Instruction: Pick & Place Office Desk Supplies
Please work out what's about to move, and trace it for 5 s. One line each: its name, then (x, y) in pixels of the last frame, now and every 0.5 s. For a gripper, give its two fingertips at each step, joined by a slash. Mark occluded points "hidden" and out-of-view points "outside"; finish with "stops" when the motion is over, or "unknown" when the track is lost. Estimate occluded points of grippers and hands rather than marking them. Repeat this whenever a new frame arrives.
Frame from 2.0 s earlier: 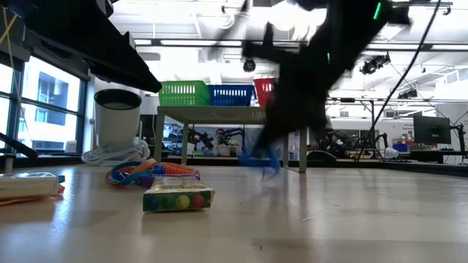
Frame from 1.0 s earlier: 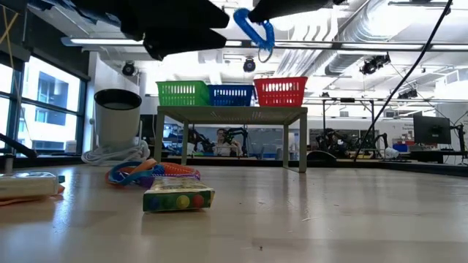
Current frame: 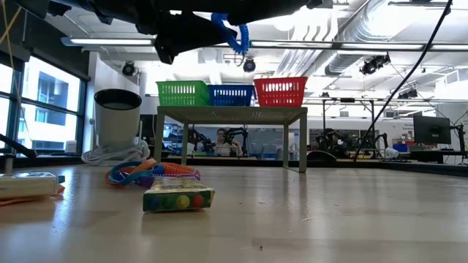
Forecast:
blue coil keychain: (233, 34) (236, 33) (225, 42) (202, 39) (187, 11) (189, 51) hidden hidden hidden hidden hidden
robot's left gripper: (236, 35)/(242, 8) (231, 43)/(237, 29) (231, 40)/(231, 38) (217, 47)/(217, 46) (192, 6)/(193, 5) (192, 57)/(193, 57) (191, 87)/(193, 86) (193, 74)/(200, 72) (173, 43)/(171, 34) (152, 49)/(138, 37) (155, 129)/(144, 122)
robot's right gripper: (231, 22)/(231, 22) (232, 20)/(232, 20) (222, 22)/(223, 23) (230, 10)/(245, 14) outside outside/(257, 17) (254, 17)/(267, 37) (256, 18)/(268, 42) (258, 21)/(269, 44) (258, 18)/(269, 43) (262, 18)/(272, 43)

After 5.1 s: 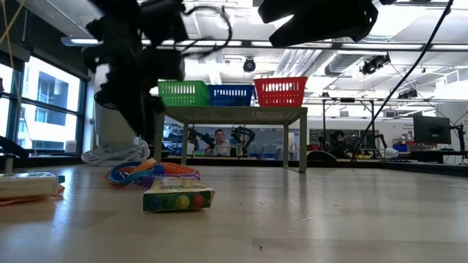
dark purple keychain: hidden hidden hidden hidden hidden (129, 161) (170, 51) (186, 46) (187, 77) hidden hidden
light blue lanyard: (134, 174) (134, 174) (134, 174) (133, 174) (128, 175) (124, 176) stops
robot's left gripper: (150, 140)/(142, 133) (160, 148)/(157, 147) (163, 154)/(164, 156) (151, 168)/(154, 172) (141, 193)/(142, 198) (141, 174)/(141, 174) (179, 51)/(179, 51) (188, 49)/(188, 49) (190, 86)/(191, 85) (189, 73)/(195, 71) (138, 15)/(137, 3)
robot's right gripper: (261, 19)/(271, 44) (256, 17)/(268, 43) (261, 25)/(271, 48) (256, 20)/(266, 45) (256, 18)/(265, 44) (256, 18)/(265, 44) (259, 15)/(269, 44) (260, 3)/(270, 38) (263, 8)/(272, 41) (259, 16)/(267, 43) (259, 10)/(265, 39)

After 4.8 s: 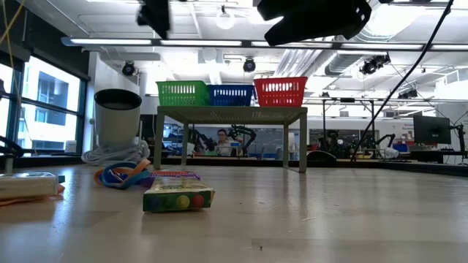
robot's left gripper: (169, 41)/(172, 34) outside (18, 74)/(5, 66) (64, 124)/(55, 120) (41, 148)/(47, 146) (40, 170)/(38, 172) (35, 170)/(27, 173) (35, 170)/(28, 173) (33, 172)/(22, 174) (27, 177)/(19, 180) (33, 177)/(26, 180)
robot's right gripper: (260, 17)/(266, 42) outside/(261, 32) outside/(258, 26) outside/(254, 27) outside/(256, 24) stops

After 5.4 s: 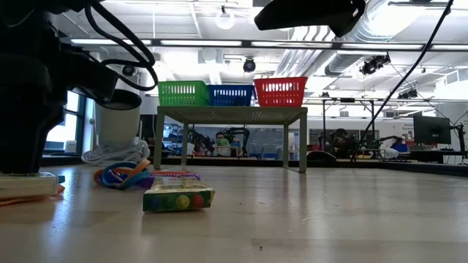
dark teal lanyard: (31, 180) (31, 180) (34, 132) (49, 72) (113, 11) hidden hidden hidden hidden hidden (265, 45)
robot's left gripper: (16, 188)/(8, 193) outside outside (65, 65)/(65, 65) (137, 3)/(137, 3) outside outside outside outside outside outside
robot's right gripper: outside/(256, 24) outside/(256, 24) outside/(256, 24) outside/(256, 22) outside outside outside outside outside outside outside

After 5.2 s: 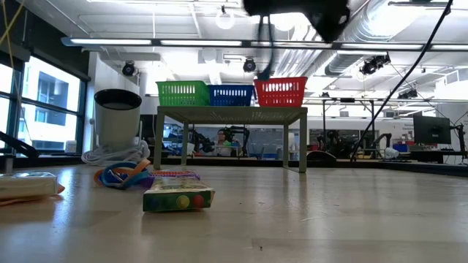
dark teal lanyard: (265, 45) (312, 11) (287, 38) hidden hidden hidden hidden hidden hidden hidden hidden
robot's left gripper: outside outside outside outside outside outside (111, 9)/outside (117, 50)/(96, 54) (101, 58)/(74, 60) (132, 50)/(114, 48) (155, 107)/(144, 107)
robot's right gripper: (244, 6)/(244, 6) outside (280, 30)/(280, 30) (275, 79)/(275, 79) (266, 74)/(276, 78) (267, 29)/(279, 36) outside outside (373, 38)/(372, 67) (320, 57)/(331, 78) (314, 49)/(326, 74)

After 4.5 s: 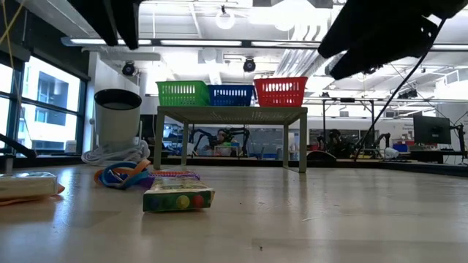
orange coil keychain: (173, 175) (173, 175) (173, 175) (174, 175) (174, 175) (180, 123) (186, 72) (190, 38) (188, 72) hidden hidden
orange lanyard: (124, 172) (124, 172) (124, 172) (124, 172) (124, 172) (116, 172) (109, 172) (103, 172) stops
light blue lanyard: (124, 176) (124, 176) (124, 176) (124, 176) (124, 176) (119, 176) (115, 177) stops
robot's left gripper: (132, 50)/(114, 48) (155, 107)/(144, 107) (173, 144)/(173, 145) (167, 179)/(169, 188) (151, 194)/(151, 198) (159, 162)/(159, 162) (179, 38)/(179, 38) (190, 33)/(190, 33) (184, 64)/(185, 64) (187, 71)/(193, 71) (188, 21)/(192, 14)
robot's right gripper: (320, 57)/(331, 78) (314, 49)/(326, 74) (307, 42)/(318, 68) (308, 38)/(319, 66) (307, 38)/(318, 66) (306, 39)/(317, 66) (305, 37)/(317, 65) (300, 35)/(312, 64) (300, 36)/(312, 63) (303, 37)/(314, 65) (309, 34)/(317, 63)

